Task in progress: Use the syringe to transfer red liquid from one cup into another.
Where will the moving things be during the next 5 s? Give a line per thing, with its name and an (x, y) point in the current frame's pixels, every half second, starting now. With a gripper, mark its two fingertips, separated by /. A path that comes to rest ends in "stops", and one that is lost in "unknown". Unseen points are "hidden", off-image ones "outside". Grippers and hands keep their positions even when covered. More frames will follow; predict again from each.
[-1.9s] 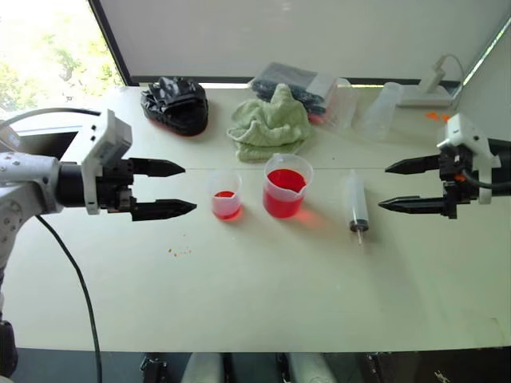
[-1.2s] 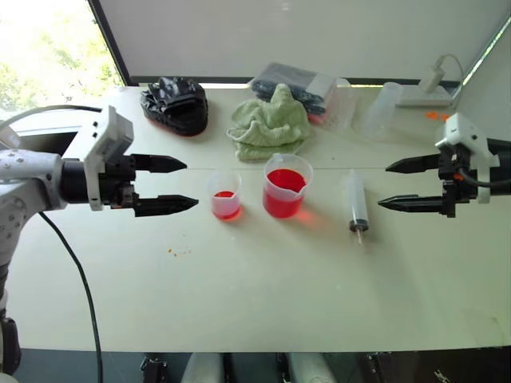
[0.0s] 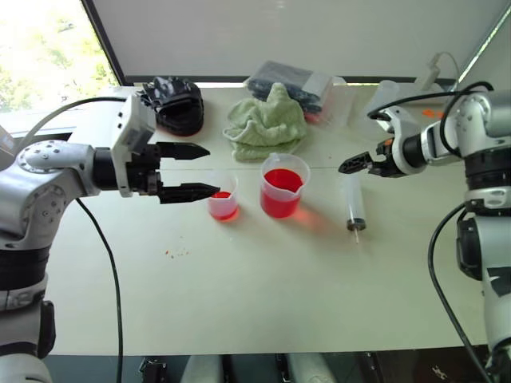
clear plastic syringe: (354, 203) (354, 203) (354, 203) (353, 202) (351, 201) (349, 201) (349, 200) (349, 199) (368, 113) (322, 67) (300, 101)
left gripper: (210, 152)/(220, 188) (210, 156)/(221, 191) (208, 158)/(221, 193) (205, 157)/(220, 193) (204, 160)/(219, 196) (203, 160)/(218, 196) (202, 160)/(218, 196) (201, 158)/(217, 195) (215, 128)/(231, 163) (224, 118)/(237, 152) (225, 111)/(238, 147)
right gripper: (343, 164)/(339, 171) (340, 177)/(334, 187) (336, 186)/(331, 198) (336, 186)/(332, 197) (335, 187)/(332, 198) (335, 189)/(333, 201) (336, 184)/(335, 200) (338, 179)/(336, 197) (358, 107)/(353, 112) (328, 62)/(303, 66) (305, 95)/(281, 101)

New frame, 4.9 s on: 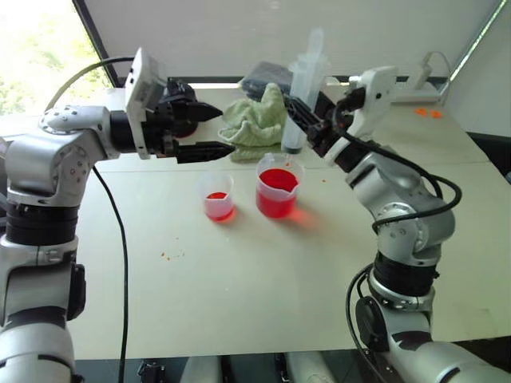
clear plastic syringe: (303, 96) (289, 123) (281, 131) (277, 134) (275, 137) (278, 137) stops
left gripper: (223, 113)/(236, 148) (235, 105)/(248, 142) (248, 86)/(263, 120) (257, 78)/(271, 103) (267, 80)/(275, 99) (276, 88)/(279, 98) (279, 95)/(280, 100) (279, 99)/(280, 104) (280, 100)/(282, 105) (281, 94)/(282, 99) (280, 90)/(281, 94)
right gripper: (307, 89)/(283, 96) (295, 115)/(272, 124) (289, 124)/(265, 132) (285, 128)/(261, 138) (283, 131)/(260, 142) (286, 130)/(262, 140) (287, 131)/(264, 142) (287, 134)/(263, 144) stops

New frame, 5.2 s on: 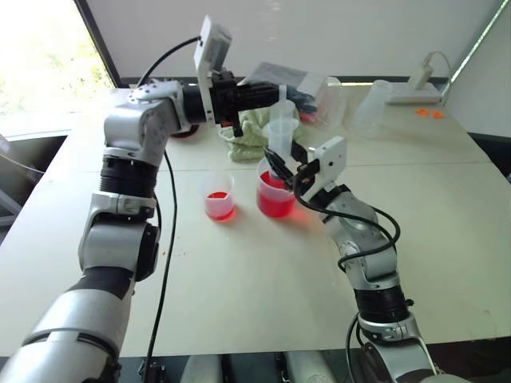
clear plastic syringe: (279, 139) (276, 139) (271, 140) (271, 146) (276, 134) (280, 117) (279, 107) (276, 111) (272, 115) stops
left gripper: (279, 89)/(281, 93) (277, 85)/(279, 95) (274, 81)/(277, 97) (251, 84)/(261, 101) (224, 92)/(234, 108) (211, 113)/(221, 129) (217, 121)/(227, 137) (237, 118)/(249, 134) (257, 115)/(272, 131) (271, 113)/(287, 127) (275, 113)/(285, 124)
right gripper: (287, 138)/(263, 147) (283, 140)/(259, 149) (278, 142)/(254, 152) (279, 145)/(256, 156) (285, 135)/(262, 146) (288, 121)/(264, 132) (288, 111)/(262, 124) (285, 114)/(260, 127) (282, 117)/(257, 131) (281, 119)/(256, 133) (281, 120)/(255, 135)

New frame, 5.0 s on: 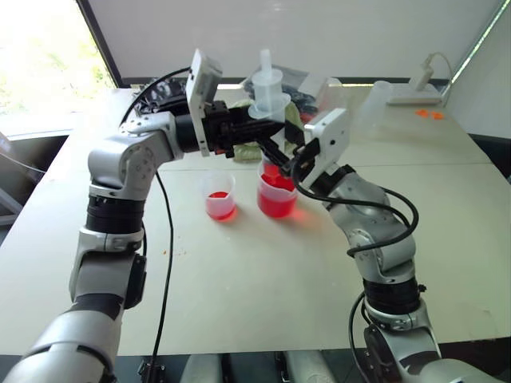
clear plastic syringe: (270, 117) (275, 118) (270, 110) (270, 98) (238, 72) (222, 87) (219, 108) (216, 128) (216, 129) (213, 133) (211, 138)
left gripper: (275, 113)/(285, 124) (279, 116)/(289, 128) (274, 108)/(284, 119) (274, 96)/(285, 108) (239, 69)/(252, 78) (226, 82)/(237, 92) (223, 102)/(233, 113) (220, 123)/(229, 135) (221, 124)/(230, 136) (219, 128)/(227, 140) (216, 131)/(225, 143)
right gripper: (281, 120)/(255, 135) (287, 119)/(246, 148) (302, 141)/(279, 171) (303, 139)/(278, 167) (302, 134)/(277, 164) (287, 119)/(261, 144) (272, 100)/(246, 121) (257, 81)/(230, 97) (227, 81)/(198, 102) (208, 85)/(178, 108) (200, 92)/(181, 112)

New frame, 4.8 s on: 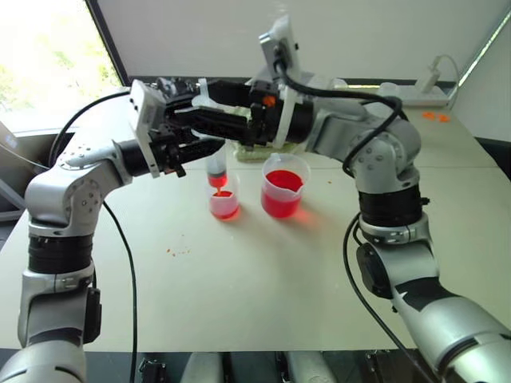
clear plastic syringe: (211, 135) (211, 142) (208, 144) (208, 146) (211, 149) (212, 150) (211, 149) (211, 148) (212, 140) (210, 129) (205, 129)
left gripper: (216, 129)/(225, 141) (216, 135)/(225, 147) (213, 134)/(221, 146) (212, 134)/(220, 146) (213, 134)/(222, 146) (214, 135)/(223, 147) (214, 134)/(223, 145) (214, 132)/(223, 144) (215, 126)/(224, 136) (213, 114)/(222, 124) (209, 113)/(217, 123)
right gripper: (200, 85)/(172, 114) (200, 102)/(195, 109) (195, 107)/(190, 113) (196, 112)/(190, 118) (199, 116)/(193, 122) (200, 119)/(195, 124) (212, 119)/(205, 130) (224, 119)/(215, 136) (252, 116)/(242, 130) (271, 115)/(260, 127) (274, 118)/(262, 130)

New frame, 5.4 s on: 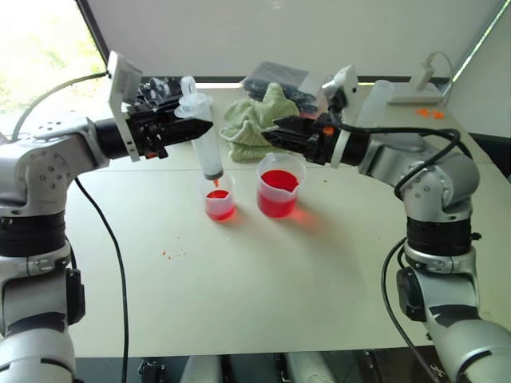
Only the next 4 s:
clear plastic syringe: (202, 132) (191, 124) (159, 129) (161, 175) (174, 203) stops
left gripper: (205, 115)/(213, 124) (191, 101)/(198, 108) (155, 100)/(162, 105) (163, 150)/(167, 154) (182, 181)/(185, 185) (191, 188)/(194, 191) (186, 183)/(193, 190) (176, 166)/(189, 181) (165, 161)/(180, 185)
right gripper: (273, 121)/(261, 132) (272, 130)/(260, 141) (268, 138)/(255, 148) (273, 137)/(260, 147) (281, 134)/(268, 144) (287, 133)/(274, 143) (297, 136)/(285, 149) (313, 144)/(303, 159) (323, 156)/(316, 174)

